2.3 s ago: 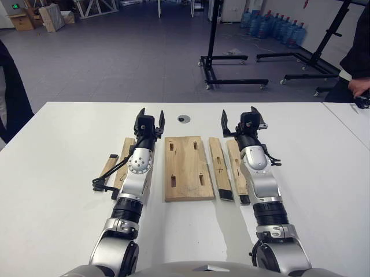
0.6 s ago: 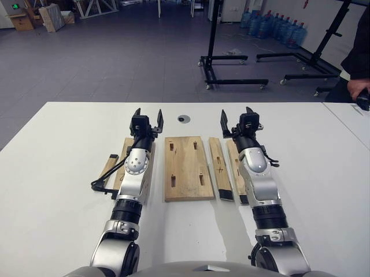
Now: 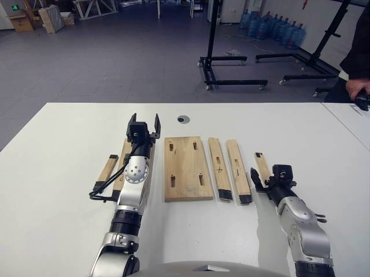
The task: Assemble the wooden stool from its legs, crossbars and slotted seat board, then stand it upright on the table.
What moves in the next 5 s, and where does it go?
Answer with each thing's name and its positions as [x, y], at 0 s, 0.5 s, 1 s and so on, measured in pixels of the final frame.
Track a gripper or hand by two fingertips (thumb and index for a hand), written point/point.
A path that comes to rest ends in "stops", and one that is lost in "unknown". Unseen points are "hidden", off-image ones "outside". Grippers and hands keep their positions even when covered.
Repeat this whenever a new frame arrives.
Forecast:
short wooden crossbar with black ends: [264, 172] [260, 172] [269, 159] [219, 141] [178, 128] [174, 132] [168, 128] [140, 131] [117, 145] [117, 147] [116, 149]
left gripper: [136, 113]/[157, 113] [136, 112]/[157, 113] [132, 118]/[152, 115] [149, 118]/[161, 115] [163, 118]/[169, 116] [164, 119]/[171, 116] [158, 116]/[164, 113] [133, 119]/[139, 117] [113, 131]/[120, 130] [110, 133]/[116, 132] [109, 134]/[115, 134]
right gripper: [251, 167]/[277, 166] [253, 175]/[267, 174] [264, 160]/[275, 159] [219, 148]/[228, 143] [181, 139]/[189, 131] [178, 143]/[185, 134] [183, 141]/[192, 131] [196, 137]/[208, 126] [205, 135]/[219, 127] stops
hand on the right: [353, 99]/[348, 92] [352, 98]/[348, 93] [356, 93]/[350, 90] outside outside outside [349, 86]/[345, 84] outside outside outside outside

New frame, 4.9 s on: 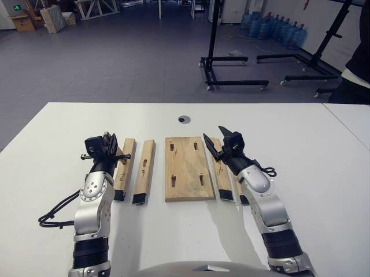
short wooden crossbar with black ends: [116, 148] [117, 149] [122, 149] stops
left gripper: [108, 134]/[114, 133] [112, 136]/[117, 136] [117, 136]/[123, 136] [114, 136]/[129, 133] [112, 103]/[127, 103] [111, 96]/[127, 96] [110, 127]/[131, 127] [109, 158]/[135, 157] [110, 176]/[136, 175] [113, 174]/[133, 173] [115, 173]/[132, 173]
right gripper: [203, 133]/[219, 126] [203, 132]/[219, 124] [204, 132]/[219, 124] [205, 131]/[220, 123] [205, 130]/[220, 122] [207, 130]/[222, 122] [209, 132]/[224, 125] stops

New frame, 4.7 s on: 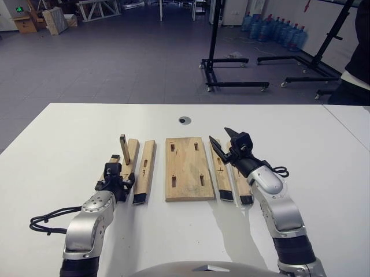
short wooden crossbar with black ends: [125, 149] [123, 149] [121, 149] [114, 73] [151, 96] [174, 112] [181, 108] [193, 95] [199, 106] [187, 122] [187, 125]
wooden leg marked 2: [126, 170] [126, 170] [126, 170] [144, 85] [181, 114] [204, 134] [209, 129] [219, 112] [223, 113] [213, 128] [214, 130]
left gripper: [114, 173]/[132, 173] [115, 174]/[132, 173] [115, 174]/[131, 174] [135, 105]/[150, 103] [165, 130]/[177, 134] [184, 147]/[194, 155] [180, 147]/[188, 153] [168, 139]/[174, 141] [157, 138]/[169, 138] [159, 139]/[171, 140] [160, 139]/[172, 140]
right gripper: [209, 136]/[224, 128] [211, 133]/[226, 125] [213, 130]/[228, 122] [215, 110]/[226, 109] [211, 107]/[212, 107] [209, 110]/[205, 109] [213, 111]/[210, 109] [218, 101]/[221, 96] [213, 116]/[220, 104] [204, 132]/[208, 118] [204, 134]/[208, 120]
hand on the left: outside outside [358, 27]/[345, 46] [367, 24]/[351, 44] [368, 30]/[361, 50] [361, 29]/[356, 49] [347, 23]/[337, 42] [341, 24]/[333, 42] [346, 23]/[337, 41] [366, 27]/[355, 46] outside
hand on the right: outside outside [361, 29]/[349, 49] [369, 27]/[354, 46] outside outside [352, 21]/[338, 43] [345, 21]/[332, 42] [347, 20]/[330, 41] outside outside

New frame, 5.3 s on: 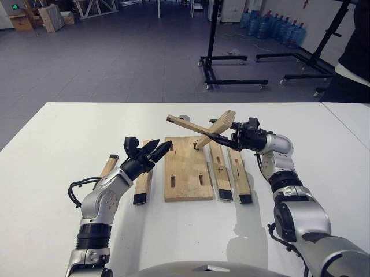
short wooden crossbar with black ends: [188, 126] [186, 132] [185, 140] [184, 145] [184, 145] [183, 145] [187, 146] [192, 147] [190, 146] [187, 146] [184, 146]
wooden leg marked 2: [216, 130] [214, 134] [214, 139] [213, 141] [213, 141] [211, 141] [216, 143] [222, 145] [219, 146] [215, 145] [212, 144]
slotted wooden seat board: [187, 168] [185, 180] [183, 193] [188, 198] [191, 200] [190, 200] [190, 202] [191, 204] [190, 204] [188, 204] [185, 205]
left gripper: [160, 139]/[172, 140] [161, 139]/[173, 141] [161, 145]/[174, 147] [166, 158]/[181, 165] [170, 162]/[185, 171] [169, 162]/[184, 172] [171, 162]/[186, 172] [173, 161]/[188, 171] [171, 161]/[185, 172] [168, 161]/[181, 173] [166, 162]/[180, 174]
right gripper: [205, 134]/[210, 120] [207, 139]/[207, 125] [210, 145]/[207, 130] [209, 147]/[204, 134] [208, 145]/[204, 134] [206, 144]/[203, 133] [213, 159]/[210, 146] [222, 178]/[220, 161] [231, 153]/[235, 131] [217, 137]/[222, 111] [212, 130]/[218, 103]

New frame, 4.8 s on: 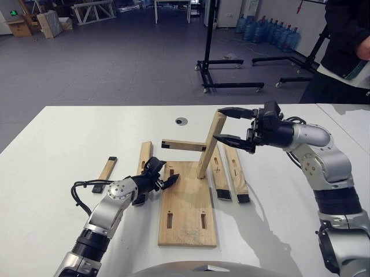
short wooden crossbar with black ends: [184, 145] [183, 146] [181, 147] [178, 149] [181, 149] [188, 147] [193, 142] [193, 139] [188, 138] stops
wooden leg marked 2: [212, 144] [211, 145] [209, 146] [207, 148] [210, 148] [216, 147] [220, 141] [219, 138] [216, 137] stops
slotted wooden seat board: [187, 204] [183, 206] [181, 207] [179, 208] [180, 208] [186, 205] [192, 199] [190, 194] [188, 193] stops
wooden leg marked 1: [239, 171] [239, 171] [239, 171] [239, 171] [239, 171] [239, 171] [239, 171] [241, 172] [251, 149] [260, 82] [192, 116]
left gripper: [166, 162]/[179, 174] [167, 163]/[180, 175] [167, 163]/[180, 175] [166, 163]/[179, 176] [167, 162]/[180, 174] [168, 160]/[183, 170] [172, 157]/[188, 165] [165, 150]/[183, 156] [156, 149]/[174, 154] [147, 140]/[161, 146] [166, 128]/[174, 138]
right gripper: [213, 136]/[218, 110] [210, 121]/[219, 93] [207, 117]/[217, 87] [195, 139]/[202, 113] [211, 144]/[222, 124] [251, 144]/[273, 144] [235, 181]/[256, 177] [236, 182]/[254, 178] [247, 162]/[264, 161] [255, 111]/[272, 109] [204, 149]/[213, 136]
hand on the left: outside outside outside outside [343, 34]/[335, 46] [368, 36]/[361, 49] [369, 38]/[365, 53] [341, 24]/[332, 39] [312, 24]/[306, 30] [311, 21]/[306, 28] [321, 20]/[314, 30]
hand on the right: outside outside outside outside [347, 38]/[336, 51] outside outside [350, 21]/[334, 48] [317, 17]/[310, 40] [322, 11]/[308, 38] [332, 13]/[315, 41]

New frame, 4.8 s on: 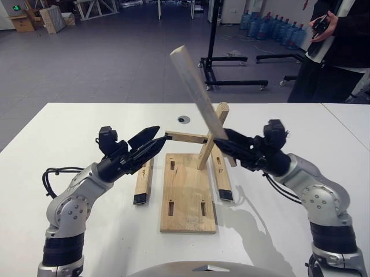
slotted wooden seat board: [187, 193] [187, 193] [187, 193] [187, 193] [187, 193] [187, 193] [195, 193] [199, 192] [203, 193] stops
wooden leg marked 1: [204, 106] [173, 131] [171, 142] [164, 135] [157, 129] [150, 122] [149, 131] [151, 136] [154, 134] [159, 137] [163, 141]
left gripper: [160, 126]/[167, 137] [175, 130]/[186, 139] [183, 129]/[185, 138] [175, 124]/[177, 131] [166, 118]/[170, 125] [157, 113]/[162, 118] [156, 123]/[161, 130] [157, 128]/[163, 137] [161, 126]/[167, 135] [166, 130]/[171, 140] [171, 135]/[174, 145]
right gripper: [213, 140]/[223, 128] [189, 163]/[197, 148] [187, 171]/[194, 156] [189, 182]/[193, 164] [191, 193]/[192, 172] [193, 204]/[190, 181] [212, 206]/[202, 184] [214, 200]/[205, 178] [213, 199]/[205, 176] [214, 202]/[206, 179] [214, 205]/[206, 182]
hand on the left: [316, 21]/[311, 28] [328, 19]/[320, 32] [335, 20]/[325, 33] outside outside outside outside outside outside outside outside
hand on the right: [329, 12]/[312, 40] [336, 13]/[320, 42] [339, 17]/[325, 39] [322, 19]/[311, 38] [304, 20]/[298, 36] [287, 21]/[284, 34] [234, 23]/[231, 35] [173, 19]/[172, 30] [138, 16]/[139, 28] outside outside

